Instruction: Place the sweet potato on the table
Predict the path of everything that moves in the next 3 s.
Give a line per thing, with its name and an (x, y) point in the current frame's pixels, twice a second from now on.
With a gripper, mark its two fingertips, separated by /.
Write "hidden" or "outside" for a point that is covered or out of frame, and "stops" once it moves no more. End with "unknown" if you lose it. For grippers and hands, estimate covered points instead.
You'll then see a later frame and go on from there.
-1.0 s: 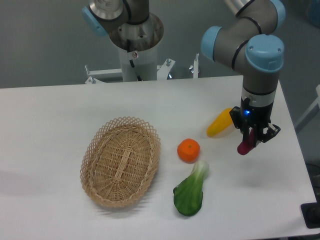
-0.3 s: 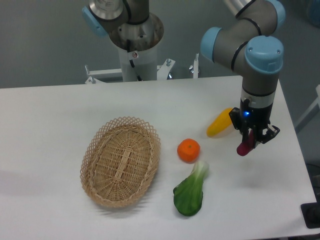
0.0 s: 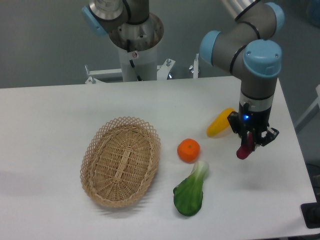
purple sweet potato: (246, 145) (243, 164) (241, 173) (239, 174) stops
gripper: (252, 147)/(247, 144) (249, 165)/(243, 163) (246, 177)/(241, 175) (245, 175)/(238, 172) (260, 174)/(233, 163) (281, 164)/(250, 155) (290, 122)/(261, 109)

